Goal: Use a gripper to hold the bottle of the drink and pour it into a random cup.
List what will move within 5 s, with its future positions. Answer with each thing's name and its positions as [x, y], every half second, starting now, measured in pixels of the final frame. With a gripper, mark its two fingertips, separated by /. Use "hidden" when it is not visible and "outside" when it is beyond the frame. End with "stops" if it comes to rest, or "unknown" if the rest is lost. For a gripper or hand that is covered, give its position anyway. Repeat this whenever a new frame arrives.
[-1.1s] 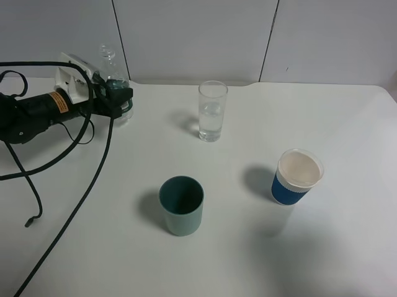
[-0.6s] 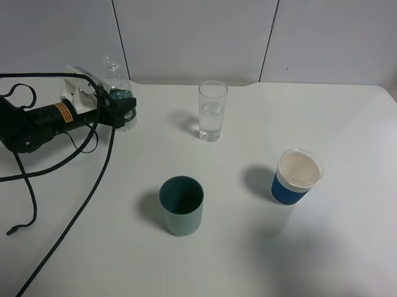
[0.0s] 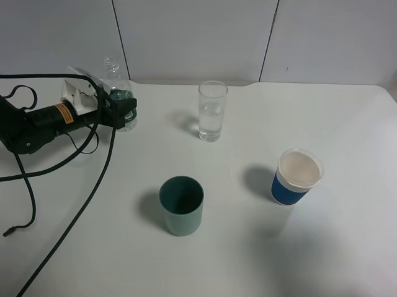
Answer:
black robot gripper: [137, 103]/[129, 93] [138, 105]/[130, 95] [143, 108]/[126, 92] [136, 108]/[107, 93] [100, 103]/[57, 92] [39, 77]/[2, 68] outside outside outside outside outside

